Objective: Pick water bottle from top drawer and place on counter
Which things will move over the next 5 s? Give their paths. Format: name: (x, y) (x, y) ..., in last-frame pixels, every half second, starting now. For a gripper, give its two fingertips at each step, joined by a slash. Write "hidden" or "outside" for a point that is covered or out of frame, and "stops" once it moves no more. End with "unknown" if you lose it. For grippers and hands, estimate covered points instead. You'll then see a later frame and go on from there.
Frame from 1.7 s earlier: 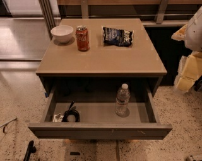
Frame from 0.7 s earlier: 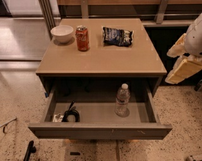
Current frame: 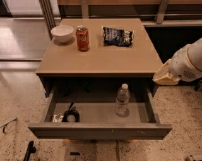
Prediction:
robot gripper with yellow fingers: (153, 80)/(154, 78) (147, 85)/(148, 83) (144, 88)/(145, 86) (141, 90)/(142, 88) (137, 92)/(138, 89) (136, 94)/(137, 90) (133, 100)/(137, 88) (129, 105)/(137, 86) (126, 108)/(135, 85) (123, 111)/(133, 83) (121, 112)/(130, 83)

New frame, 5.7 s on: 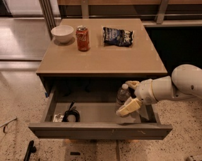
clear plastic water bottle: (122, 100) (122, 100) (122, 100) (122, 100) (122, 100) (122, 100) (122, 101) (122, 101) (122, 103) (122, 99) (122, 86)
robot gripper with yellow fingers: (117, 114)/(126, 83) (116, 114)/(125, 82) (116, 115)/(125, 82) (116, 114)/(126, 81) (116, 114)/(126, 80) (115, 110)/(125, 82) (115, 105)/(123, 85) (116, 101)/(121, 88) (115, 102)/(121, 90) (115, 98)/(121, 84) (114, 87)/(120, 71)

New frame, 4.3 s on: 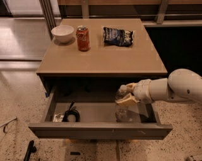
clear plastic water bottle: (122, 103) (122, 90) (120, 86) (121, 73) (121, 64) (120, 56) (120, 48) (118, 43) (116, 41) (115, 41) (114, 41)
robot gripper with yellow fingers: (116, 102)/(121, 89) (114, 91)/(120, 75) (113, 87)/(119, 70) (114, 74)/(121, 57) (113, 64)/(121, 48) (113, 57)/(121, 40) (112, 49)/(120, 32) (110, 44)/(118, 28) (109, 41)/(116, 27) (107, 40)/(115, 27) (107, 40)/(114, 27)

